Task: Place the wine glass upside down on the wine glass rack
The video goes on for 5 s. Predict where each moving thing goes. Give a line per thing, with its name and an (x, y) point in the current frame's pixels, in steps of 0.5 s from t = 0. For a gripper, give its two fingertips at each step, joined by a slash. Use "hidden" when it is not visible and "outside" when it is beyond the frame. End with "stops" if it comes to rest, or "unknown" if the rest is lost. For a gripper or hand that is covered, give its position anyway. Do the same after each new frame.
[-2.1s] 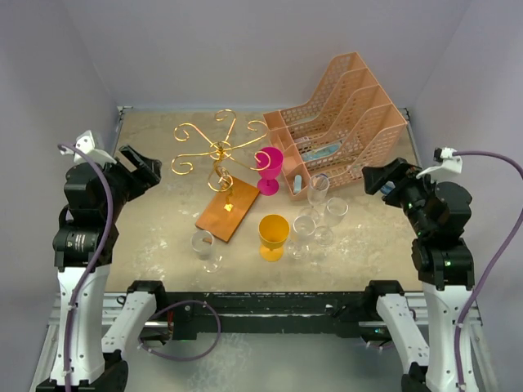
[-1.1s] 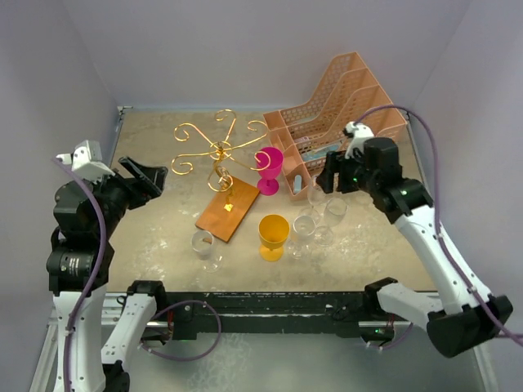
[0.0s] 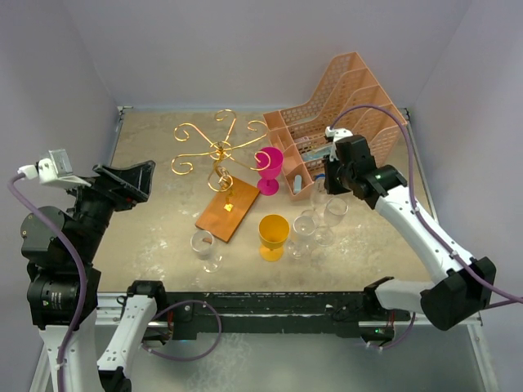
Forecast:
clear champagne flute: (317, 197) (325, 190) (338, 163) (337, 138) (326, 118) (315, 103) (308, 100) (302, 103) (298, 111) (298, 115) (283, 117)
robot's left gripper: (129, 167)/(151, 161) (136, 163)/(157, 159) (158, 156)/(170, 152) (166, 132)/(164, 122) (162, 114)/(152, 102) (201, 97)/(196, 79) (257, 100)/(257, 83) (254, 84)/(254, 76) (251, 81)/(251, 75) (256, 77)/(256, 75) (246, 72)/(246, 71)
robot's right gripper: (326, 185)/(329, 184) (332, 180)/(333, 180) (357, 160)/(359, 160) (369, 135)/(371, 135) (352, 124)/(353, 124) (345, 108)/(346, 108) (329, 103)/(330, 103) (327, 107)/(327, 107) (323, 121)/(324, 121) (319, 126)/(319, 126) (325, 153)/(333, 153)

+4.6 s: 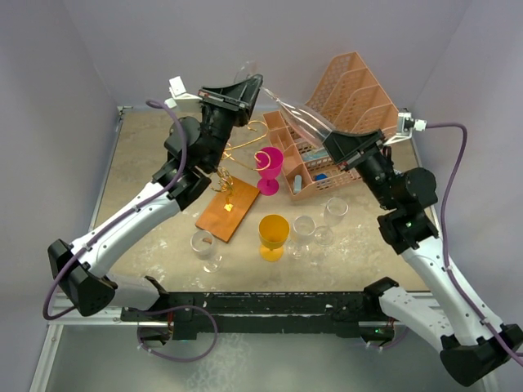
clear champagne flute: (297, 116) (279, 117) (279, 133) (291, 159) (291, 162) (289, 161) (288, 161) (290, 160) (296, 163) (284, 168) (269, 173)
robot's left gripper: (256, 76)/(256, 75) (243, 68)/(243, 67) (271, 79)/(272, 79) (296, 110)/(298, 110) (296, 114)/(297, 115) (295, 114)/(296, 115) (294, 115)/(295, 115) (280, 115)/(286, 119) (225, 127)/(239, 128) (171, 156)/(187, 153) (157, 175)/(174, 170)
robot's right gripper: (318, 130)/(318, 129) (327, 161)/(339, 160) (318, 143)/(338, 131) (289, 148)/(301, 136) (288, 137)/(293, 130) (284, 140)/(285, 139) (280, 140)/(284, 134) (284, 134)/(284, 134) (292, 142)/(293, 142) (274, 152)/(275, 151) (260, 159)/(260, 158)

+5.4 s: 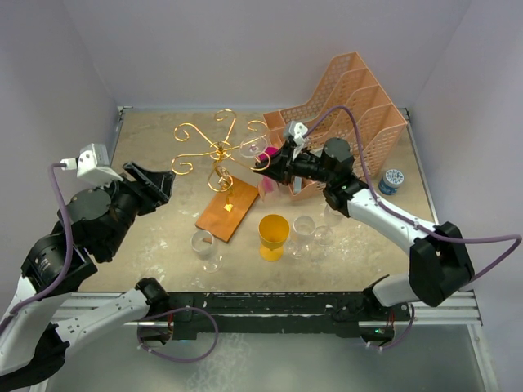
clear champagne flute: (263, 178) (262, 185) (266, 189) (267, 183) (265, 181) stops
robot's right gripper: (254, 167)/(254, 166) (251, 174)/(251, 173) (257, 178)/(257, 177) (261, 170)/(261, 169) (256, 168)/(257, 166) (255, 174)/(260, 163) (273, 185)/(285, 169) (320, 187)/(339, 185) (327, 207)/(341, 205) (325, 208)/(333, 207) (329, 207)/(330, 207)

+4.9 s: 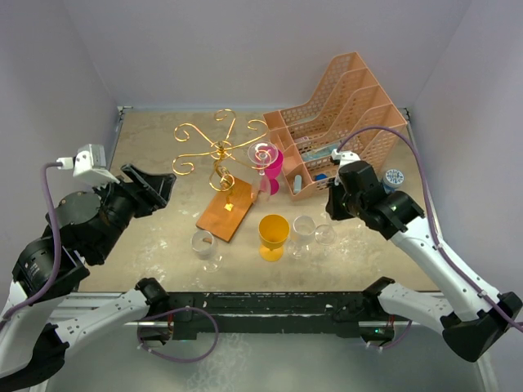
clear champagne flute: (333, 217) (342, 202) (351, 164) (345, 131) (325, 122) (307, 121) (289, 121) (248, 127) (207, 133) (178, 152) (161, 172)
robot's left gripper: (155, 180)/(173, 175) (172, 170)/(189, 166) (224, 141)/(236, 137) (253, 113)/(257, 102) (268, 114)/(272, 102) (262, 102)/(264, 94) (255, 92)/(255, 91) (243, 96)/(244, 95) (172, 85)/(173, 84) (116, 123)/(118, 123) (118, 150)/(121, 150)
robot's right gripper: (328, 207)/(329, 207) (336, 196)/(337, 196) (367, 164)/(368, 164) (362, 137)/(362, 137) (346, 124)/(347, 124) (325, 129)/(325, 129) (319, 135)/(319, 134) (316, 154)/(322, 149) (322, 137)/(336, 129) (268, 126)/(282, 120) (200, 137)/(214, 129)

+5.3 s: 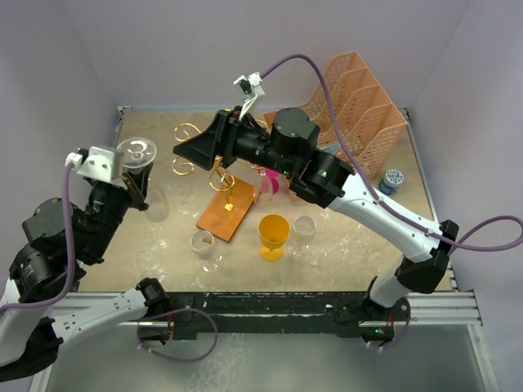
clear champagne flute: (149, 186) (156, 188) (156, 187) (154, 187) (153, 186) (151, 187) (149, 190) (150, 190) (162, 180) (177, 170) (188, 163)
robot's left gripper: (149, 159)/(151, 160) (162, 163)/(164, 164) (164, 165)/(166, 166) (144, 176)/(160, 182) (114, 186)/(120, 181) (121, 181)/(126, 172) (134, 177)/(135, 176) (141, 173)/(141, 172) (157, 155)/(158, 154) (165, 145)/(166, 144) (184, 137)/(185, 136)
robot's right gripper: (176, 146)/(191, 140) (170, 147)/(181, 145) (163, 159)/(166, 158) (156, 162)/(156, 162) (151, 168)/(151, 168) (150, 170)/(150, 170) (152, 173)/(153, 173) (163, 173)/(174, 176) (215, 168)/(228, 166) (238, 181)/(251, 176) (242, 186)/(255, 181)

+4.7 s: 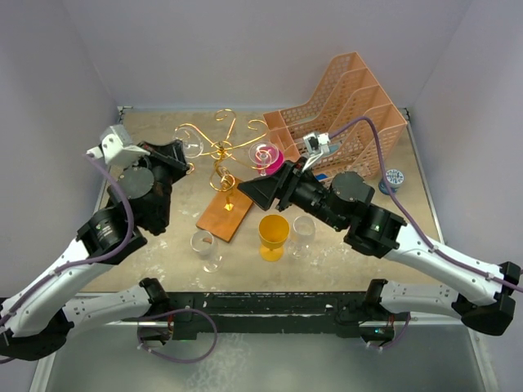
clear champagne flute: (185, 166) (192, 160) (197, 154) (190, 149) (184, 152) (181, 158) (182, 160) (183, 161) (186, 161) stops
robot's left gripper: (177, 141)/(177, 140) (186, 134)/(187, 133) (190, 126)/(191, 126) (179, 120)/(180, 119) (171, 123)/(171, 122) (169, 131)/(169, 131) (169, 136)/(170, 135) (168, 142)/(172, 138) (151, 149)/(162, 138) (126, 184)/(142, 175) (124, 190)/(141, 181)
robot's right gripper: (239, 184)/(253, 179) (243, 188)/(256, 182) (243, 188)/(255, 183) (243, 189)/(255, 184) (242, 191)/(254, 187) (242, 193)/(254, 189) (245, 194)/(258, 190) (250, 193)/(264, 191) (268, 203)/(284, 201) (269, 223)/(288, 215) (258, 230)/(271, 224)

